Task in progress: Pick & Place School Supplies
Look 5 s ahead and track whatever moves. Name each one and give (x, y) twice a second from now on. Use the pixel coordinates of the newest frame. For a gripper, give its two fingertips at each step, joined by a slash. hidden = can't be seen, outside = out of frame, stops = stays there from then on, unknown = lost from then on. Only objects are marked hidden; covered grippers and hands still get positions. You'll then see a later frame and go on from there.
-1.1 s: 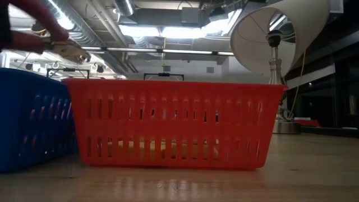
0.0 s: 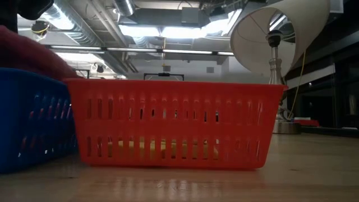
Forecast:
robot's left gripper: (4, 78)/(14, 70) (7, 77)/(22, 65) outside outside (139, 35)/(137, 32) (105, 57)/(102, 54) (96, 49)/(94, 47) (100, 67)/(98, 65) (97, 55)/(95, 53) (99, 57)/(98, 55) (99, 57)/(98, 55)

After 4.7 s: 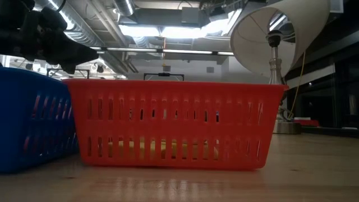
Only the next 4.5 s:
robot's right gripper: outside outside outside (281, 25)/(277, 29) (301, 43)/(296, 45) (305, 33)/(300, 35) (299, 32)/(295, 34) stops

